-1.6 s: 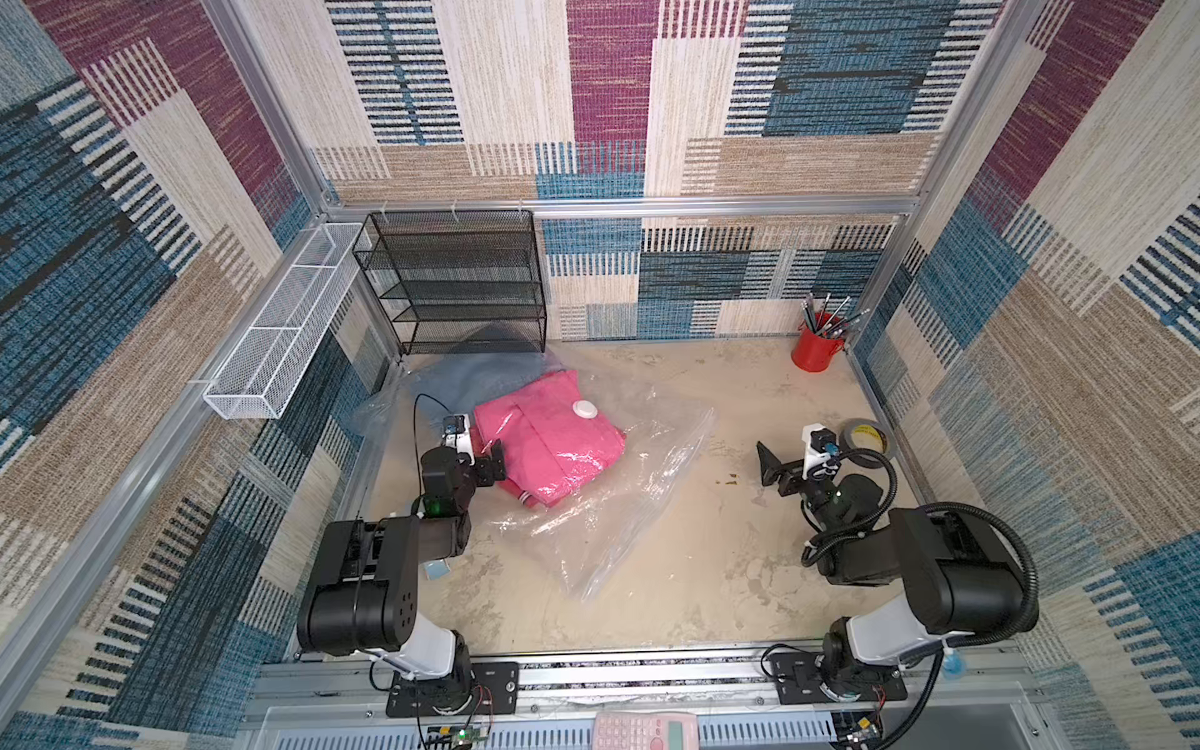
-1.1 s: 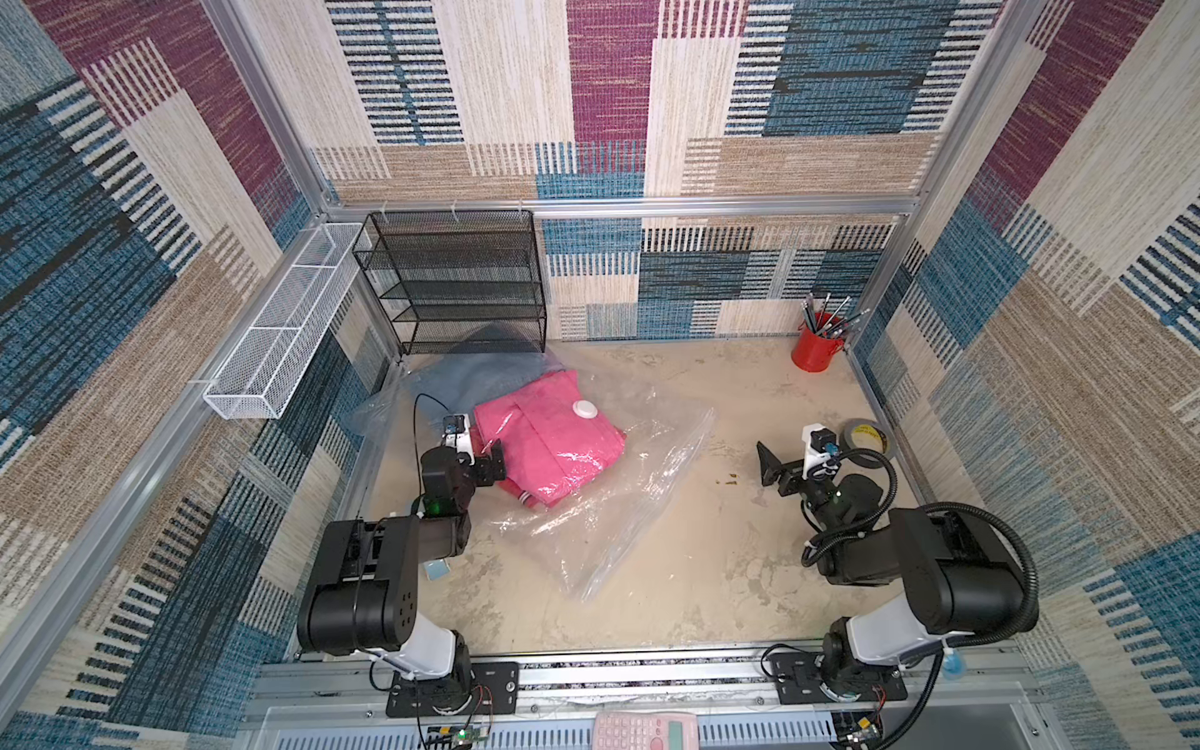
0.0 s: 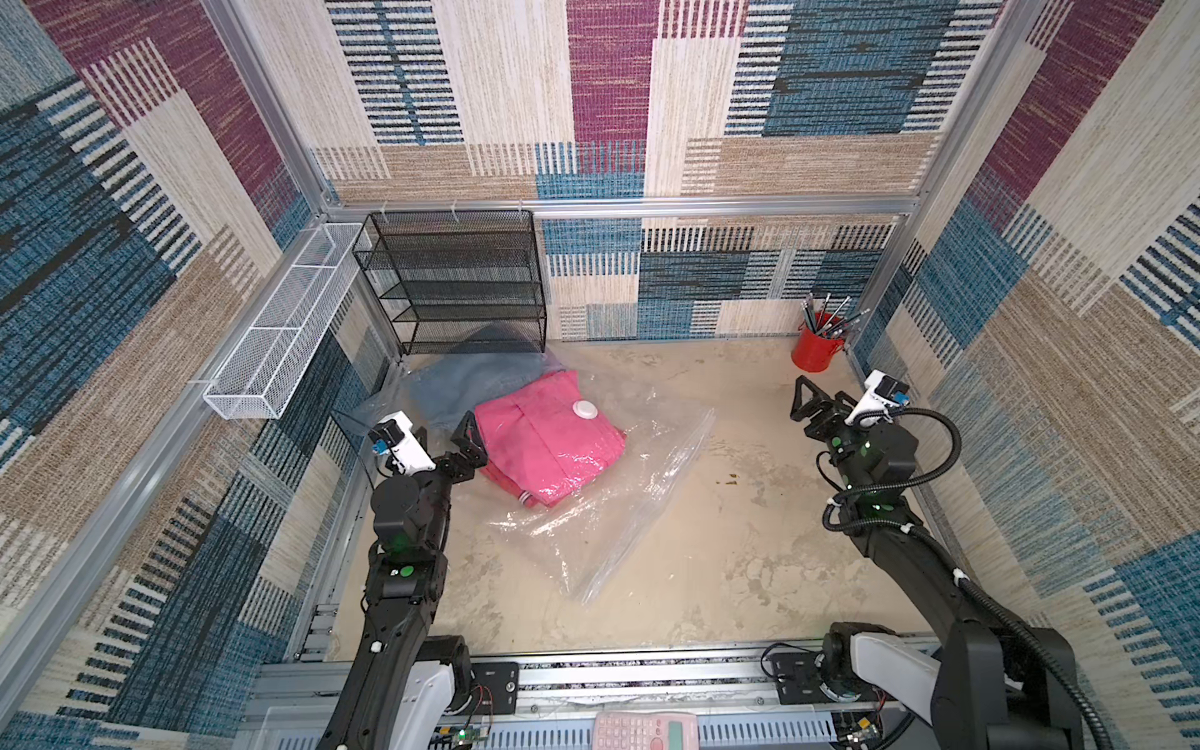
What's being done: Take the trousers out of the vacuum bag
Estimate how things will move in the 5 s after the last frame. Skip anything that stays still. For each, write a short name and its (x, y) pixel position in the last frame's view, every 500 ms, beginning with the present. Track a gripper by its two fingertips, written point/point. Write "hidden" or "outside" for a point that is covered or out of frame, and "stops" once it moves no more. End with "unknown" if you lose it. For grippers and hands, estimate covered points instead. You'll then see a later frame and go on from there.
robot's left gripper: (423, 428)/(470, 413) (510, 464)/(548, 462) (600, 533)/(638, 550) (618, 551)/(646, 567) (612, 542)/(640, 557) (607, 535)/(634, 549) (602, 529)/(622, 540) (610, 522)/(611, 522) (612, 529)/(628, 538) (613, 521)/(614, 522) (600, 487)/(601, 488)
robot's right gripper: (800, 379)/(836, 394) (770, 414)/(804, 429) (766, 425)/(800, 441) (766, 442)/(800, 458) (765, 453)/(799, 469) (766, 453)/(800, 470) (766, 453)/(800, 470) (764, 452)/(798, 469) (763, 452)/(797, 468) (762, 450)/(794, 465) (742, 476)/(753, 478)

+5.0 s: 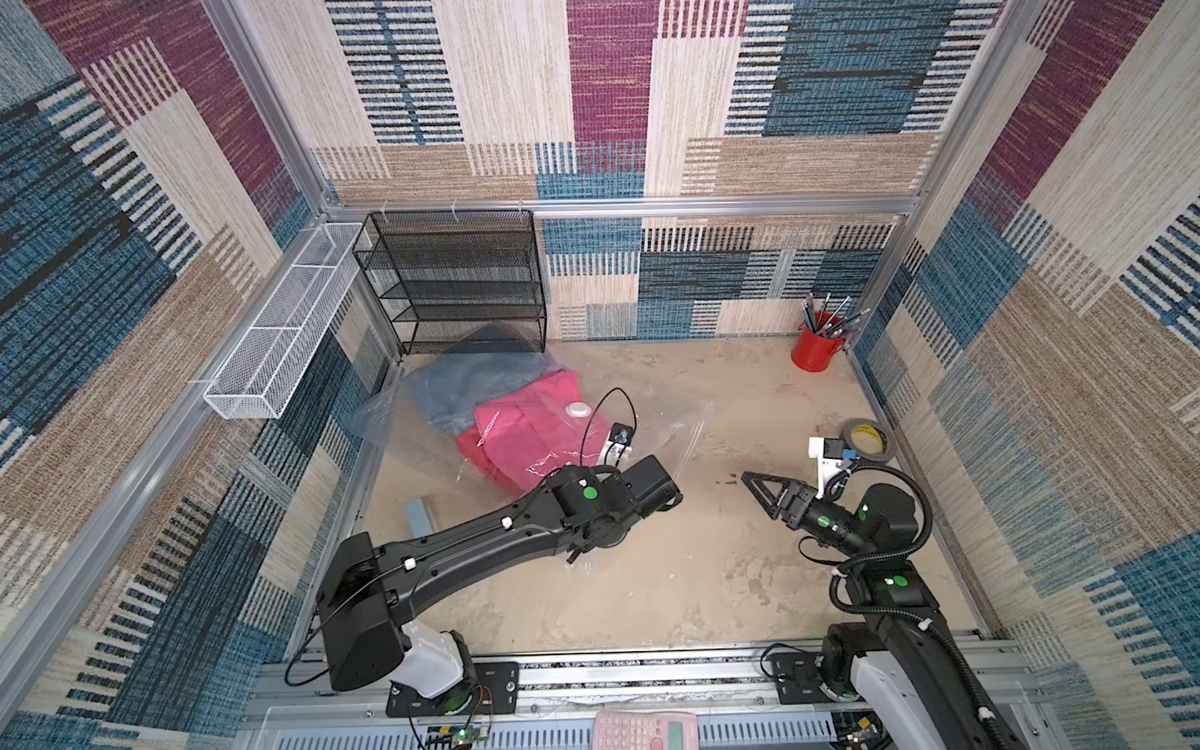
robot's right gripper: (742, 476)/(753, 478) (663, 495)/(671, 500) (635, 468)/(645, 478) (617, 455)/(628, 467) (602, 448)/(612, 459) (592, 457)/(604, 470) (583, 444)/(594, 455) (581, 446)/(586, 451) (598, 436)/(601, 437) (602, 447)/(618, 456) (596, 450)/(600, 453)

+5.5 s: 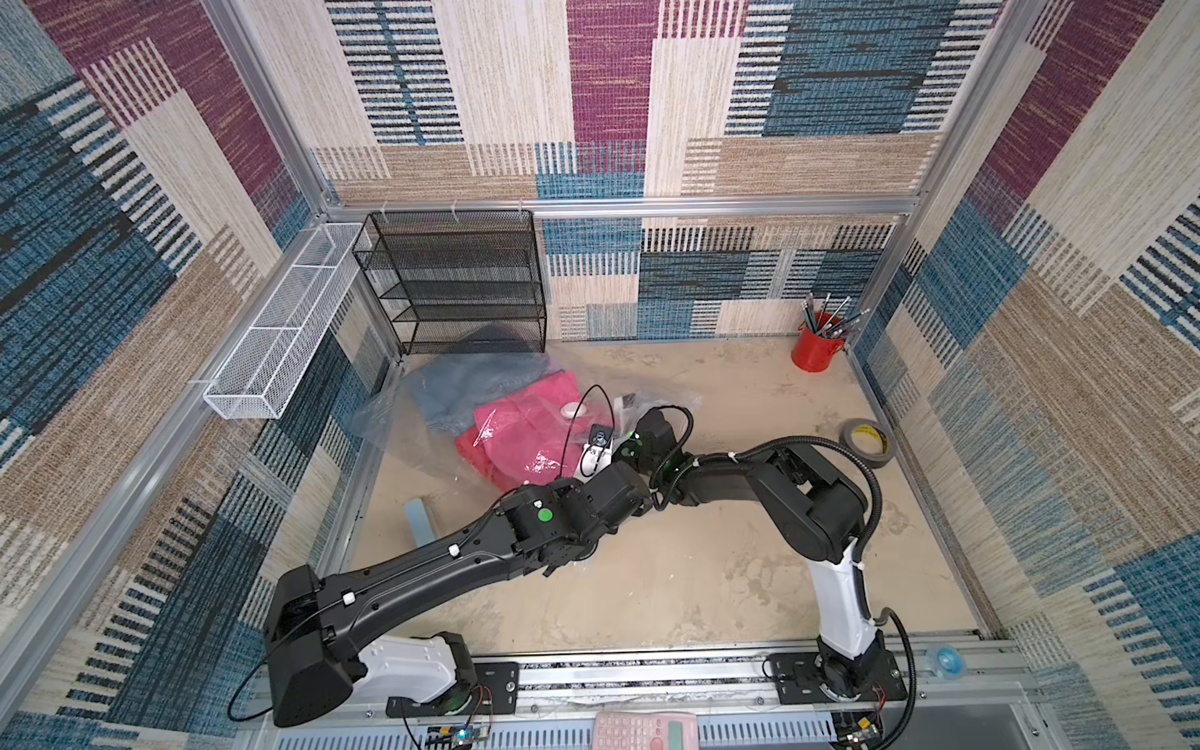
pink folded trousers: (547, 437) (547, 437) (547, 437) (547, 437) (559, 441) (589, 451) (618, 461) (654, 472) (696, 485) (724, 492) (747, 487)
robot's right gripper: (574, 439)/(588, 446) (597, 455)/(618, 466) (585, 452)/(601, 462) (580, 451)/(594, 461) (571, 443)/(585, 454) (584, 438)/(588, 441) (623, 455)/(627, 458) (674, 474)/(678, 476) (722, 490)/(728, 493) (762, 493)/(769, 497) (790, 491)/(797, 496)

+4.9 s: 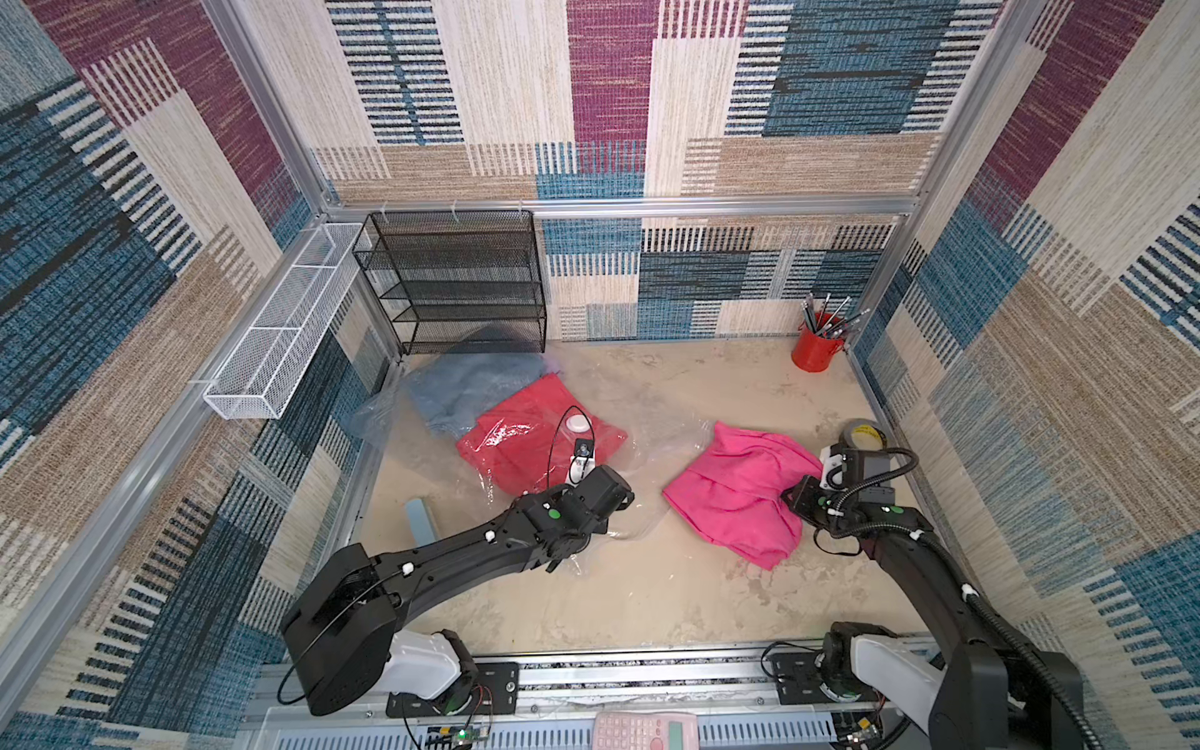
pink folded trousers: (744, 491) (756, 472) (746, 424) (732, 416) (717, 409) (705, 401) (704, 388) stops
robot's left gripper: (582, 495)/(583, 495) (570, 493)/(572, 494) (551, 492)/(553, 492) (542, 496)/(544, 496) (543, 495)/(544, 495) (545, 495)/(547, 495) (549, 492)/(550, 492) stops
robot's right gripper: (784, 494)/(791, 498) (795, 476)/(803, 480) (780, 424)/(788, 426) (750, 398)/(757, 400) (741, 422)/(746, 427) (720, 416)/(723, 422) (723, 403)/(725, 410) (718, 394)/(723, 407) (723, 401)/(738, 434) (734, 455)/(758, 470) (675, 492)/(692, 501)

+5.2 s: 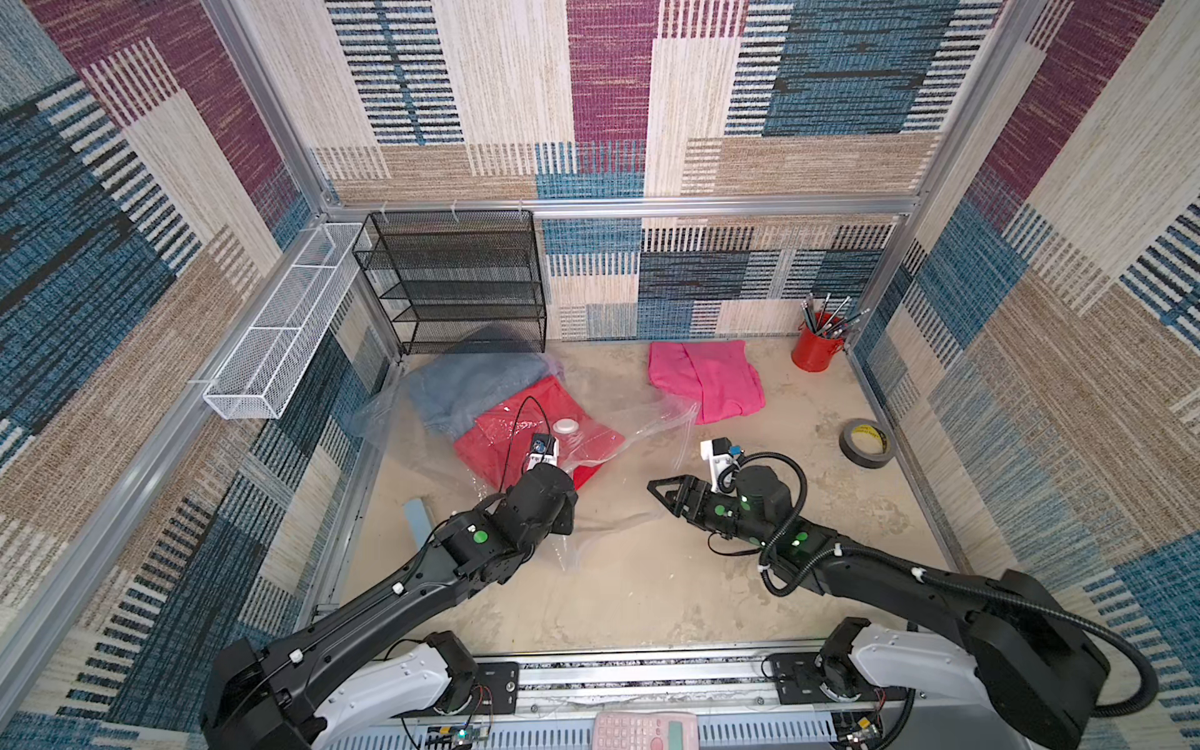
red folded trousers: (538, 441) (538, 441) (538, 441) (540, 442) (542, 444) (545, 446) (561, 451) (579, 456) (598, 461) stops
robot's right gripper: (649, 487)/(666, 496) (613, 467)/(627, 480) (601, 464)/(614, 477) (586, 452)/(597, 466) (581, 454)/(588, 463) (592, 458)/(594, 459) (621, 467)/(623, 468) (647, 463)/(649, 465) (637, 477)/(655, 491) (617, 480)/(633, 497) (620, 470)/(622, 472)

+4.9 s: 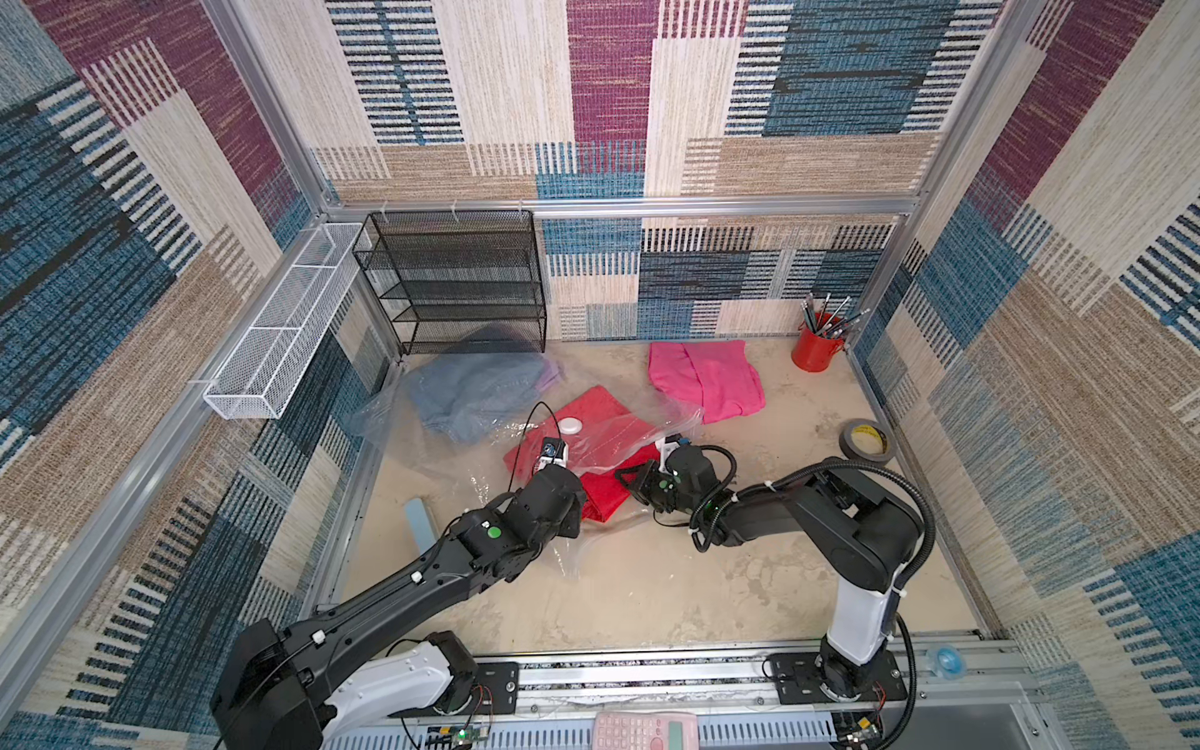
red folded trousers: (589, 454) (614, 463) (643, 475) (671, 487) (699, 489) (708, 489) (718, 486) (731, 480) (744, 474) (751, 476) (756, 481)
robot's left gripper: (563, 493)/(565, 493) (565, 493)/(566, 493) (567, 503)/(569, 503) (572, 498)/(573, 498) (572, 493)/(574, 493) (580, 494)/(581, 494) (603, 484)/(604, 484) (591, 491)/(592, 491) (584, 487)/(585, 487) (571, 488)/(572, 488) (547, 479)/(548, 479)
robot's right gripper: (617, 474)/(618, 475) (653, 485)/(655, 487) (673, 484)/(675, 486) (709, 507)/(713, 509) (746, 493)/(750, 494) (751, 504)/(755, 505) (766, 500)/(771, 501) (781, 476)/(786, 476) (788, 469)/(793, 470) (811, 469)/(817, 470) (800, 478)/(805, 479)

